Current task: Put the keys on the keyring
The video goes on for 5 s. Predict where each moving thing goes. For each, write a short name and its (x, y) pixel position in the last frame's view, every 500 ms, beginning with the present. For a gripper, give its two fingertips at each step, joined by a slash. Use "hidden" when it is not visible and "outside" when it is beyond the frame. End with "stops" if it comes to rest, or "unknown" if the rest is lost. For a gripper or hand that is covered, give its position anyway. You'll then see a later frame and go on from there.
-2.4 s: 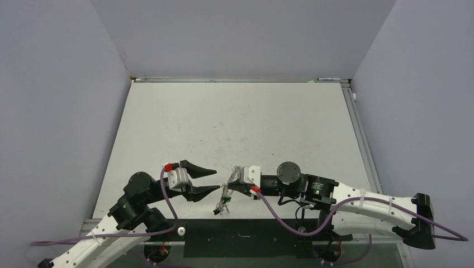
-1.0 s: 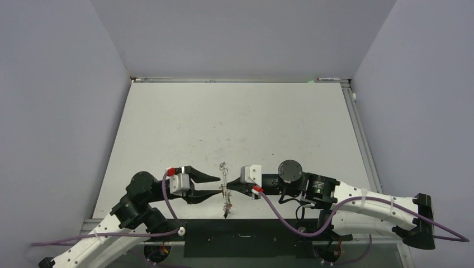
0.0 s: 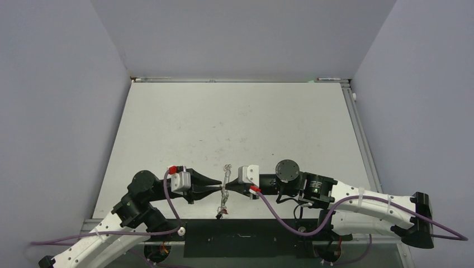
large metal keyring with keys: (225, 190) (225, 189) (225, 188) (225, 188) (225, 189) (224, 189) (224, 184) (229, 175) (228, 180) (226, 183) (225, 183)
yellow-headed key: (224, 189) (224, 188) (224, 187) (224, 186) (224, 186) (223, 189) (223, 185) (225, 170) (224, 177) (222, 182) (222, 182)
robot's left gripper: (222, 182)/(222, 187) (222, 182)/(222, 184) (223, 182)/(223, 184) (222, 181)/(223, 183) (222, 182)/(222, 184) (219, 175)/(221, 188) (211, 167)/(215, 184) (211, 166)/(215, 182) (215, 168)/(217, 177) (219, 174)/(219, 182) (221, 175)/(221, 182)
robot's right gripper: (225, 188)/(225, 185) (225, 191)/(225, 181) (224, 188)/(224, 177) (223, 187)/(223, 181) (222, 185)/(222, 182) (223, 186)/(223, 183) (224, 180)/(224, 177) (227, 166)/(228, 163) (228, 168)/(229, 165) (224, 177)/(224, 174) (221, 177)/(221, 174)

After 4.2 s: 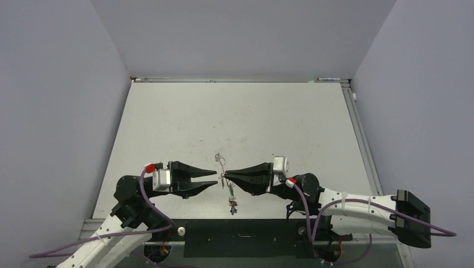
robot's left gripper: (216, 172)/(217, 180) (220, 174)/(221, 182) (221, 176)/(221, 182) (220, 175)/(220, 182) (220, 176)/(220, 178) (217, 174)/(218, 176) (220, 180)/(220, 182) (220, 182)/(221, 183) (221, 183)/(221, 185) (219, 183)/(219, 185) (212, 168)/(216, 183)
robot's right gripper: (225, 174)/(226, 171) (223, 176)/(223, 173) (221, 177)/(221, 174) (220, 178)/(221, 174) (220, 178)/(220, 175) (223, 180)/(225, 165) (225, 192)/(225, 180) (224, 190)/(224, 180) (221, 187)/(221, 180) (219, 185)/(219, 182) (227, 184)/(228, 181)

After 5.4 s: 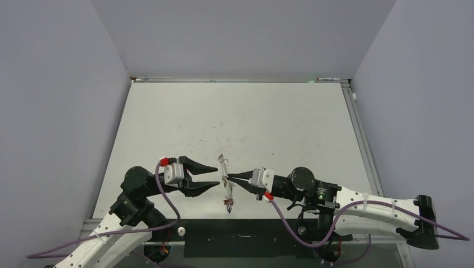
robot's left gripper: (217, 169)/(219, 181) (220, 173)/(221, 181) (221, 176)/(221, 178) (220, 173)/(221, 182) (220, 174)/(220, 179) (219, 177)/(219, 179) (218, 177)/(219, 179) (220, 176)/(220, 178) (225, 183)/(225, 185) stops
robot's right gripper: (227, 177)/(228, 174) (224, 177)/(225, 174) (221, 177)/(222, 174) (221, 177)/(221, 174) (219, 178)/(220, 175) (219, 179)/(220, 176) (219, 183)/(220, 174) (226, 189)/(226, 174) stops

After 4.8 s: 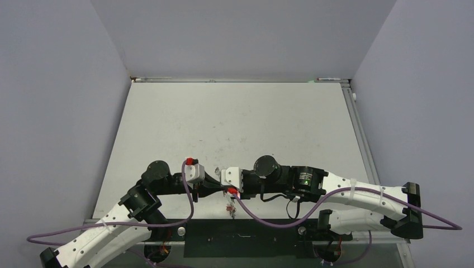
robot's left gripper: (225, 186)/(226, 188) (225, 186)/(226, 188) (225, 186)/(225, 188) (225, 186)/(225, 187) (224, 186)/(225, 188) (225, 186)/(225, 188) (221, 177)/(223, 191) (219, 174)/(221, 184) (221, 177)/(222, 184) stops
robot's right gripper: (227, 192)/(226, 183) (225, 191)/(225, 181) (224, 189)/(224, 184) (225, 188)/(224, 183) (225, 189)/(225, 182) (225, 187)/(225, 184) (228, 188)/(227, 185) (229, 181)/(229, 178) (223, 179)/(223, 176) (219, 181)/(220, 178) (220, 184)/(222, 169)

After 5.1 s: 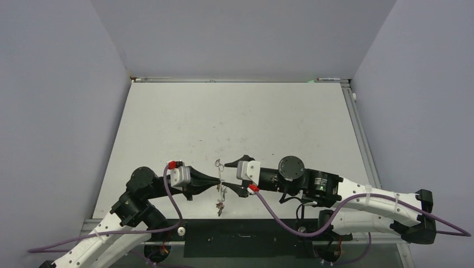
yellow-headed key: (220, 186) (221, 186) hidden hidden (225, 179) (224, 179) (222, 178) (220, 177) (216, 176) (214, 176) (211, 179)
robot's left gripper: (220, 179)/(220, 181) (221, 179)/(221, 181) (221, 180)/(221, 181) (221, 179)/(221, 182) (215, 170)/(218, 185) (218, 169)/(222, 183) (221, 174)/(223, 184) (221, 177)/(222, 181) (220, 177)/(220, 179) (216, 176)/(216, 178) (211, 183)/(211, 184)
robot's right gripper: (222, 183)/(224, 166) (224, 188)/(223, 177) (223, 188)/(222, 180) (222, 181)/(222, 178) (228, 176)/(228, 173) (227, 175)/(227, 172) (224, 172)/(225, 169) (222, 173)/(223, 170) (219, 175)/(219, 172) (222, 175)/(223, 172) (220, 179)/(221, 175)

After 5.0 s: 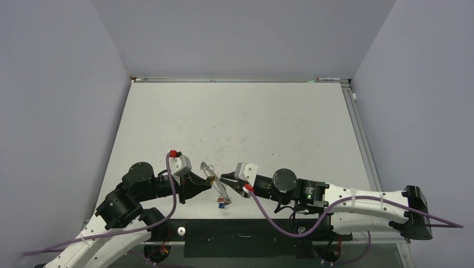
large metal keyring with keys: (217, 184) (220, 188) (220, 187) (220, 186) (221, 183) (223, 183) (225, 185) stops
yellow-headed key: (210, 179) (213, 181) (215, 180) (216, 180) (217, 176) (221, 175) (224, 180) (225, 182) stops
robot's left gripper: (211, 183)/(211, 185) (212, 186)/(213, 187) (214, 186)/(215, 187) (213, 186)/(214, 188) (214, 186)/(215, 187) (221, 184)/(222, 184) (225, 187)/(226, 187) (226, 187)/(227, 187) (226, 187)/(227, 187) (226, 186)/(227, 186) (225, 191)/(226, 191)
robot's right gripper: (220, 179)/(221, 175) (222, 180)/(225, 170) (227, 179)/(231, 168) (228, 184)/(235, 163) (222, 194)/(224, 170) (221, 200)/(222, 179) (219, 191)/(223, 174) (220, 182)/(222, 174) (220, 180)/(222, 173) (218, 181)/(222, 169) (223, 175)/(226, 168)

